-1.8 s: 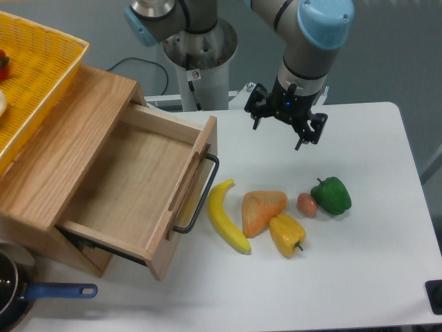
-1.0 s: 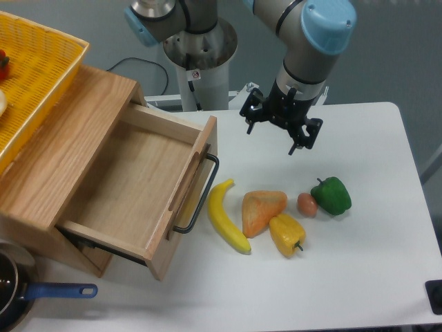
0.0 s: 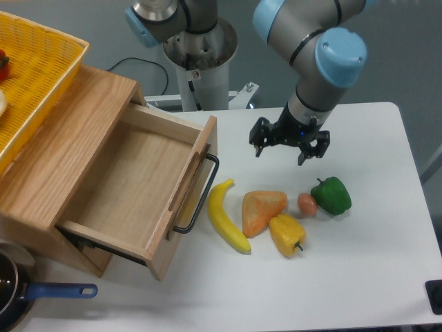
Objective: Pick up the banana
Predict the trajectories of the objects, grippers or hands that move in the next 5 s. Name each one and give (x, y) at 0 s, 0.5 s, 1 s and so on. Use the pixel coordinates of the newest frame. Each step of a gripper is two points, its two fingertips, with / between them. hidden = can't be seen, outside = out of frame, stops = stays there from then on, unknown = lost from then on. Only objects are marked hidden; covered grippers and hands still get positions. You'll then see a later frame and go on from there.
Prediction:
gripper: (300, 162)/(261, 154) (288, 180)/(251, 178) (278, 189)/(242, 188) (267, 203)/(233, 203) (254, 208)/(220, 207) (256, 213)/(222, 212) (256, 216)/(222, 215) (253, 217)/(220, 216) (250, 218)/(217, 217) (248, 220)/(216, 219) (246, 221)/(213, 220)

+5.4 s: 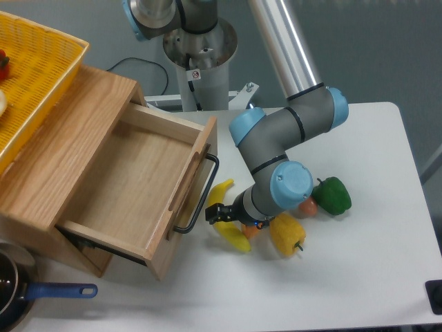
yellow banana: (224, 218) (224, 219) (224, 219) (224, 219) (224, 219) (228, 218) (233, 217) (237, 216) (251, 212) (264, 205) (279, 197)
orange triangular bread: (261, 212) (260, 212) (259, 212) (260, 212) (260, 212) (258, 213) (257, 213) (261, 212) (272, 210) stops
gripper: (247, 222)/(213, 221) (240, 221)/(207, 219) (239, 221)/(206, 219) (244, 220)/(214, 219) (243, 221)/(214, 219) (240, 221)/(217, 220) (235, 221)/(222, 220) (238, 220)/(225, 220) (255, 217)/(243, 216) (263, 209)/(250, 208) (288, 197)/(274, 194)

